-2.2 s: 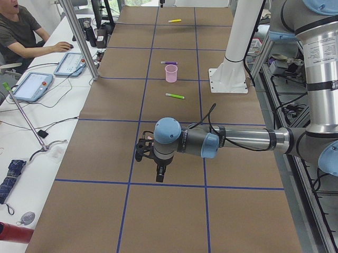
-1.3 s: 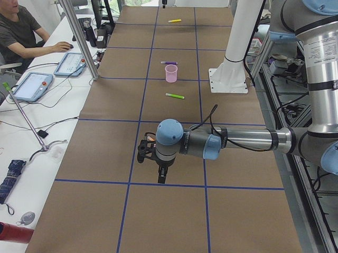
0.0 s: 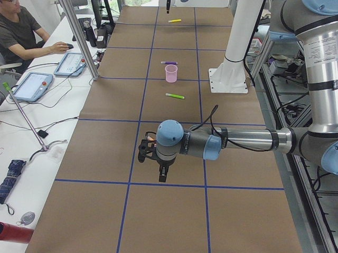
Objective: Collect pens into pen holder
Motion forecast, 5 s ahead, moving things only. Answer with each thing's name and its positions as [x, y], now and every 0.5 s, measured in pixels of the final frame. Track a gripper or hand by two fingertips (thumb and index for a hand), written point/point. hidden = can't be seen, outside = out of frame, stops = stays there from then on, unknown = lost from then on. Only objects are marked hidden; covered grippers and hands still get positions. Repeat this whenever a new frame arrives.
robot's right gripper: [168, 15]/[169, 10] [170, 17]/[170, 13] [172, 20]/[172, 15] [173, 21]/[173, 17] [172, 22]/[172, 18] [173, 23]/[173, 19] [173, 23]/[173, 20] [173, 24]/[174, 20] stops

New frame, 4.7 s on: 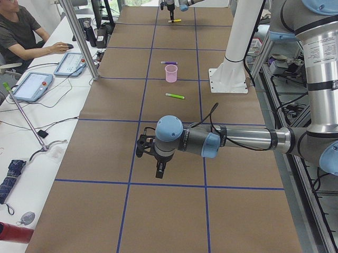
yellow pen: [175, 21] [173, 21] [171, 22] [166, 21] [161, 20] [158, 24] [157, 30] [159, 38] [163, 46] [169, 54] [168, 57]
human hand on the left: [64, 44]/[69, 45] [64, 44]/[69, 45] [64, 44]/[69, 45] [64, 44]/[69, 45] [64, 44]/[69, 45] [61, 44]/[66, 44] [57, 42]/[62, 43] [35, 54]/[39, 57] [19, 63]/[23, 66] [18, 63]/[21, 66] [21, 59]/[24, 63]
robot's left gripper: [159, 174]/[163, 156] [159, 174]/[163, 155] [159, 173]/[163, 155] [157, 172]/[161, 154] [152, 169]/[156, 150] [147, 168]/[151, 150] [141, 165]/[146, 148] [137, 161]/[142, 144] [133, 162]/[139, 145] [133, 153]/[137, 136] [136, 139]/[140, 125]
robot's right gripper: [174, 24]/[174, 22] [174, 24]/[174, 23] [169, 24]/[169, 23] [162, 23]/[162, 22] [158, 21]/[158, 20] [156, 24]/[155, 23] [155, 30]/[154, 30] [155, 38]/[154, 37] [163, 46]/[162, 45] [168, 53]/[167, 52] [167, 56]/[166, 55]

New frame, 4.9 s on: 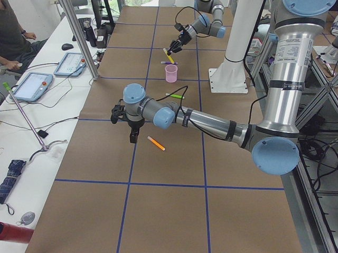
yellow pen: [168, 56] [168, 59] [169, 66] [170, 72] stops
human hand on the left: [18, 62]/[21, 66] [28, 52]/[32, 55] [34, 48]/[37, 50] [37, 46]/[40, 48] [37, 48]/[40, 50] stops
human hand on the right: [32, 38]/[36, 39] [33, 40]/[37, 40] [35, 44]/[39, 45] [37, 47]/[40, 48] stops
robot's left gripper: [135, 142]/[139, 127] [139, 135]/[143, 121] [146, 125]/[150, 112] [154, 114]/[157, 102] [158, 116]/[161, 104] [158, 129]/[166, 118] [152, 135]/[161, 124] [147, 140]/[156, 130] [145, 143]/[152, 134] stops
robot's right gripper: [167, 56]/[166, 55] [166, 58]/[166, 57] [167, 61]/[166, 60] [168, 62]/[166, 59] [168, 57]/[165, 52] [161, 52]/[159, 47] [152, 43]/[151, 39] [152, 34]/[152, 30] [155, 30]/[155, 26] stops

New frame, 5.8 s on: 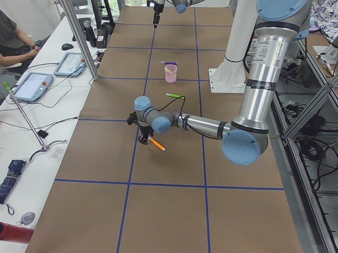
orange pen: [156, 143] [156, 143] [156, 143] [156, 144] [156, 144] [157, 140] [159, 131] [161, 112] [162, 89] [163, 67] [165, 62]
robot's left gripper: [146, 144]/[152, 137] [148, 143]/[153, 136] [149, 144]/[154, 136] [149, 144]/[154, 138] [150, 143]/[153, 140] [151, 143]/[153, 141] [153, 134]/[155, 132] [153, 103]/[154, 101] [156, 73]/[157, 71] [159, 62]/[160, 60] [164, 60]/[165, 59]

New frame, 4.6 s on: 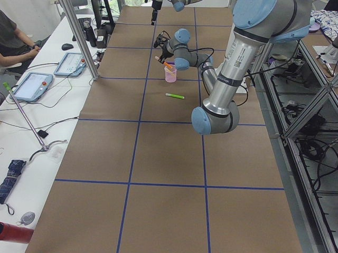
orange pen: [164, 63] [165, 62] [167, 63] [169, 69] [170, 71] [170, 72] hidden hidden hidden hidden hidden
robot's left gripper: [160, 61]/[161, 59] [164, 61]/[165, 59] [163, 61]/[164, 59] [163, 63]/[164, 60] [163, 58]/[169, 49] [161, 63]/[166, 52] [153, 87]/[158, 76] [150, 99]/[153, 86] [149, 101]/[153, 88] stops
robot's right gripper: [153, 27]/[153, 23] [152, 28]/[152, 24] [152, 28]/[152, 25] [152, 28]/[152, 25] [152, 33]/[153, 30] [157, 47]/[159, 44] [163, 58]/[166, 54] [163, 63]/[166, 58] [164, 64]/[166, 59] stops

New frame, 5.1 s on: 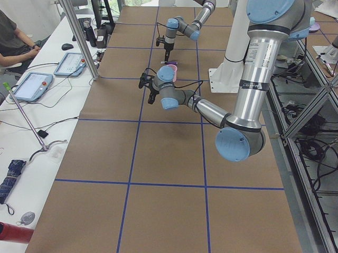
robot's right gripper: [166, 65]/[167, 61] [166, 65]/[167, 61] [167, 65]/[167, 62] [167, 64]/[167, 63] [165, 60]/[165, 59] [161, 52]/[161, 52] [163, 52]/[163, 51] [168, 56]/[168, 55] [167, 59]/[167, 58] [165, 61]/[165, 60] [164, 62]/[164, 60]

